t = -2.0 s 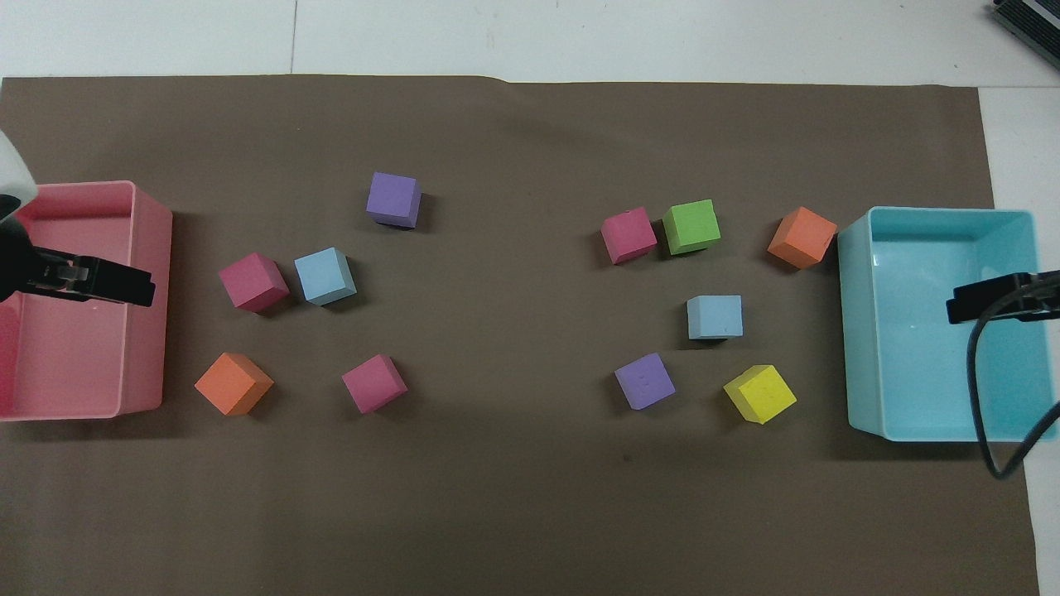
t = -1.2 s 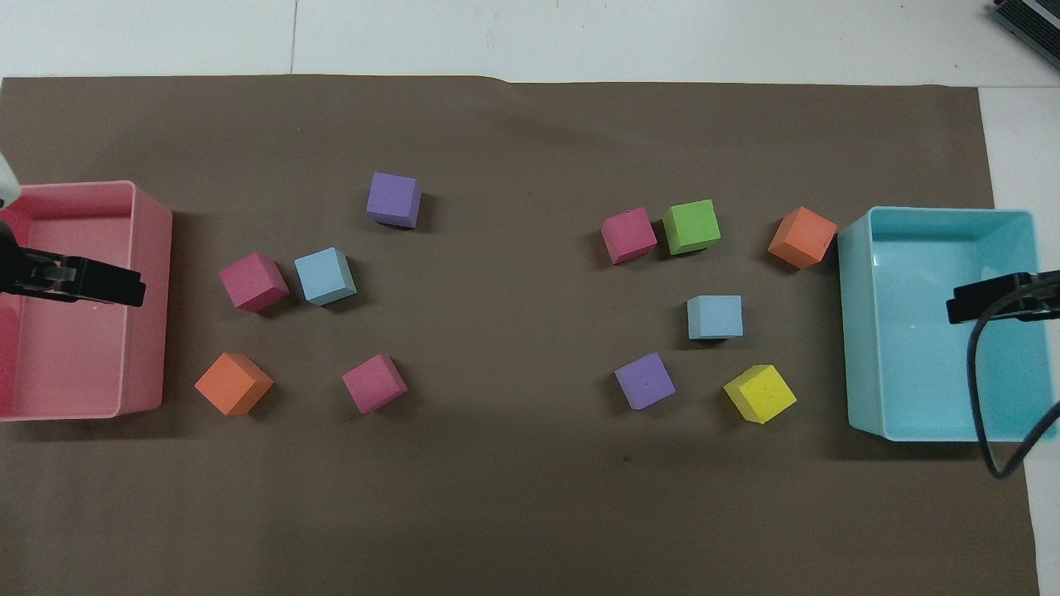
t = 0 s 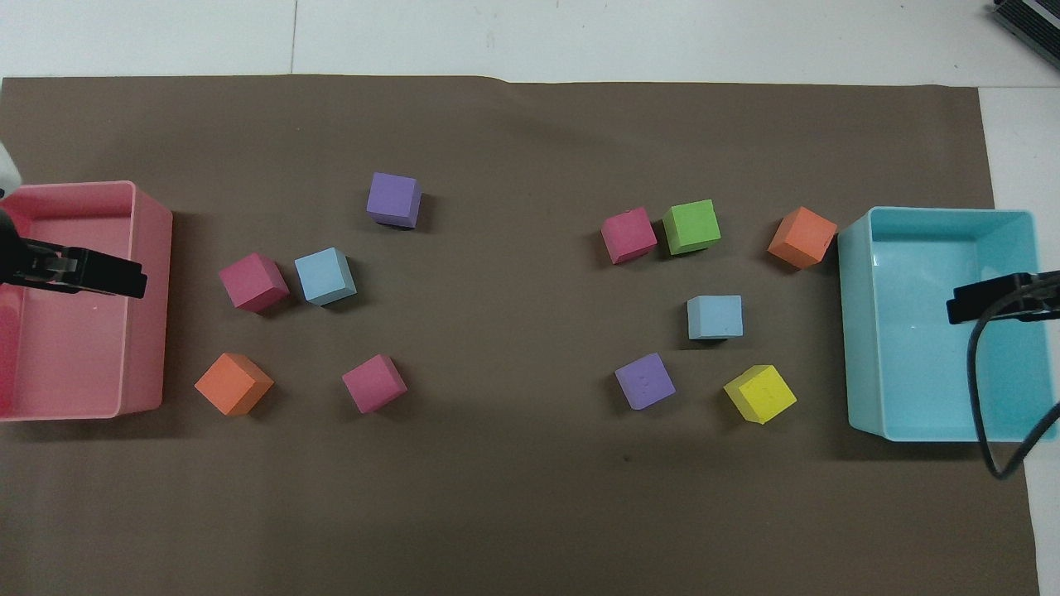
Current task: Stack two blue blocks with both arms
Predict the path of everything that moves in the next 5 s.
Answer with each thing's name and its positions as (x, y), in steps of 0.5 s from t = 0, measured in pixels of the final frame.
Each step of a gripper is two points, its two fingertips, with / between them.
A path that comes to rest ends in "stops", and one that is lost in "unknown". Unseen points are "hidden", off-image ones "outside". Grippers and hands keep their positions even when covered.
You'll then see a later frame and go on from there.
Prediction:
robot's right gripper: (1058, 306)/(959, 311) (1050, 308)/(950, 313) (1010, 302)/(916, 309) (961, 299)/(873, 307) (869, 302)/(792, 304) (794, 308)/(729, 307) (767, 315)/(708, 312) (755, 314)/(698, 312) (738, 322)/(683, 320) (733, 326)/(690, 325) (725, 321)/(689, 321)

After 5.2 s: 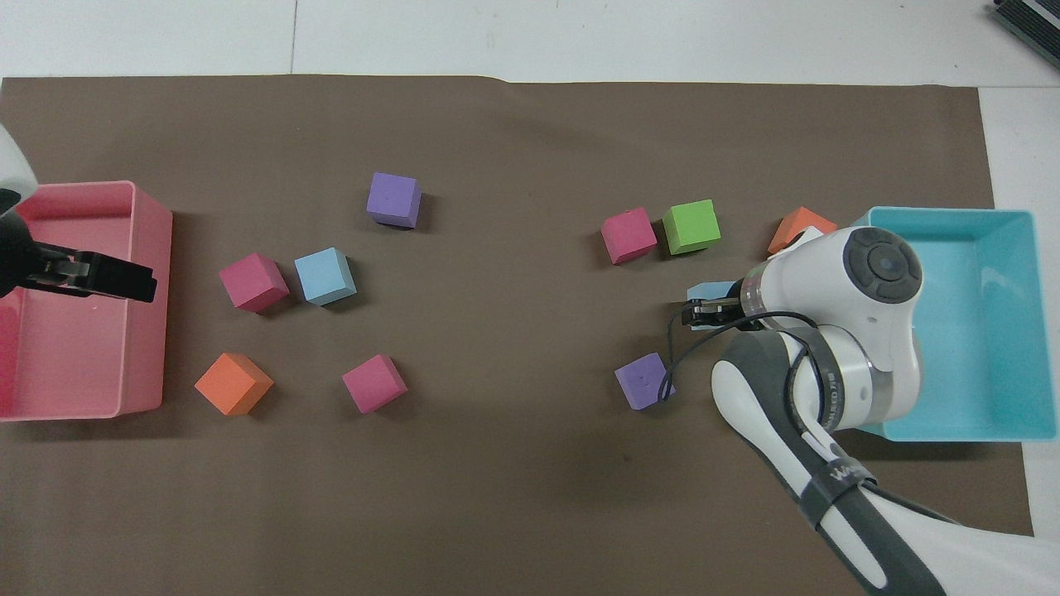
light blue block: (714, 306) (717, 300) (701, 295) hidden hidden hidden hidden hidden hidden (510, 306) (510, 306)
robot's left gripper: (140, 286)/(41, 274) (141, 286)/(42, 274) (141, 286)/(42, 274) (141, 286)/(42, 274) (141, 287)/(42, 274) (141, 287)/(42, 274) (141, 287)/(42, 274) (141, 287)/(42, 274) (140, 279)/(41, 267) (165, 252)/(73, 241) (211, 234)/(127, 228)
robot's right gripper: (730, 316)/(694, 316) (758, 313)/(716, 316) (685, 298)/(644, 305) (580, 304)/(541, 306) (540, 299)/(502, 299) (523, 309)/(487, 309) (529, 316)/(494, 316) (535, 314)/(487, 315) (546, 300)/(484, 301) (594, 274)/(529, 273) (610, 260)/(555, 265)

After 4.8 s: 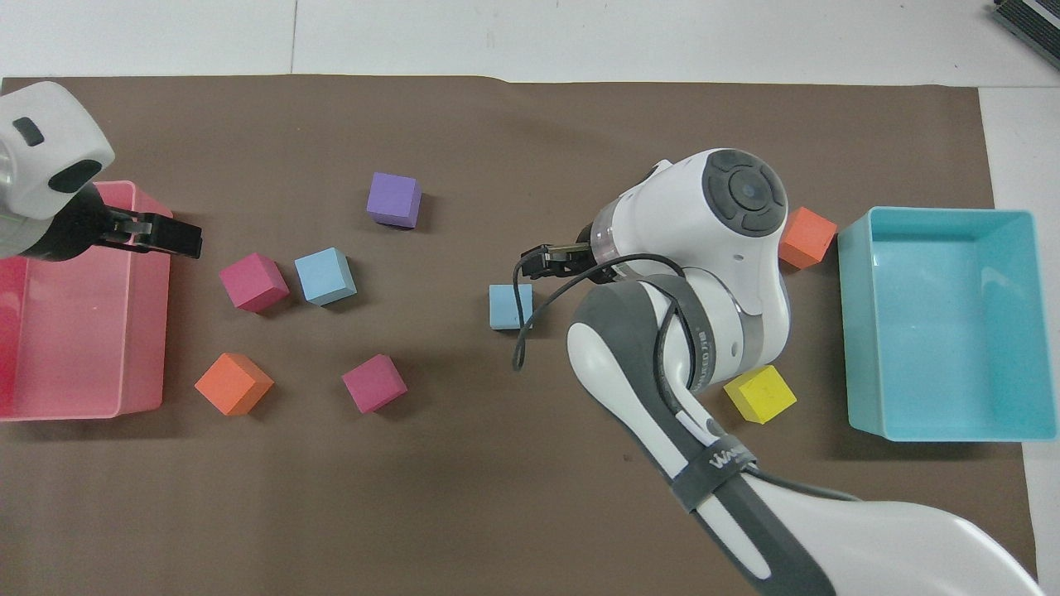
light blue block: (325, 275) (325, 275) (325, 275) (325, 275) (325, 275) (328, 278) (334, 281) (359, 278) (426, 277) (484, 280) (503, 290)
robot's left gripper: (190, 242)/(102, 232) (248, 233)/(170, 230) (308, 234)/(241, 240) (330, 248)/(269, 256) (343, 254)/(284, 265) (346, 272)/(304, 280) (346, 276)/(309, 280) (372, 278)/(331, 279) (439, 280)/(400, 277) (499, 283)/(460, 281) (523, 296)/(485, 295)
robot's right gripper: (598, 266)/(537, 269) (598, 271)/(556, 272) (572, 284)/(571, 284) (567, 285)/(566, 285) (561, 299)/(560, 299) (561, 309)/(560, 309) stops

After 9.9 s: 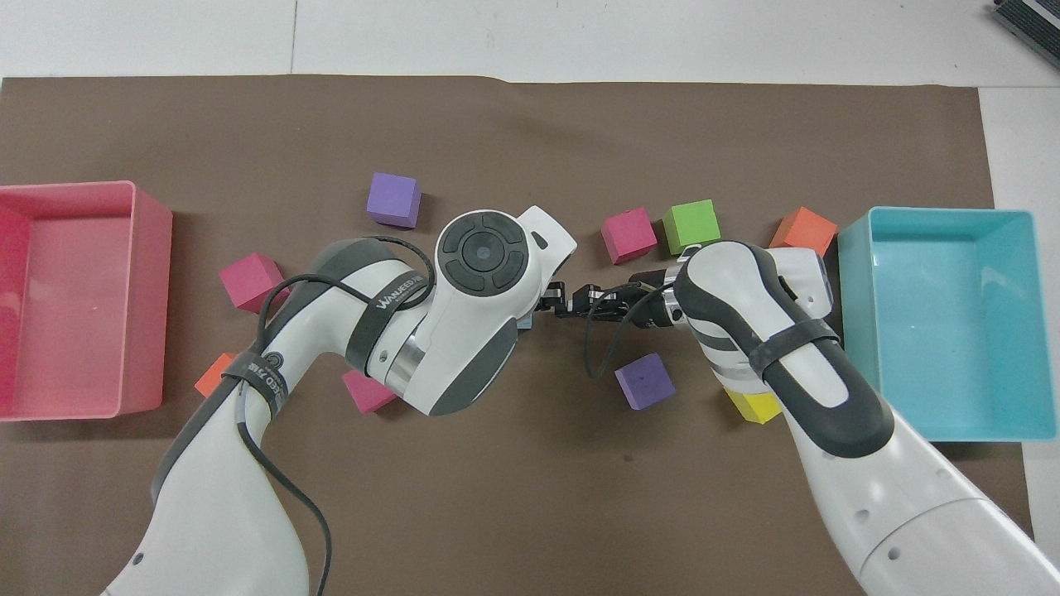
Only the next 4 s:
robot's left gripper: (538, 299)/(478, 300) (512, 292)/(443, 296) (362, 313)/(279, 312) (228, 263)/(138, 271) (130, 259)/(31, 262) (134, 297)/(37, 294) (134, 300)/(37, 296) (125, 298)/(25, 293) (124, 294)/(24, 289)
robot's right gripper: (557, 309)/(557, 309) (557, 309)/(557, 309) (576, 294)/(576, 294) (647, 271)/(639, 271) (751, 261)/(700, 269) (859, 248)/(791, 262) (976, 272)/(897, 280) (1050, 289)/(958, 298) (1057, 302)/(963, 313)

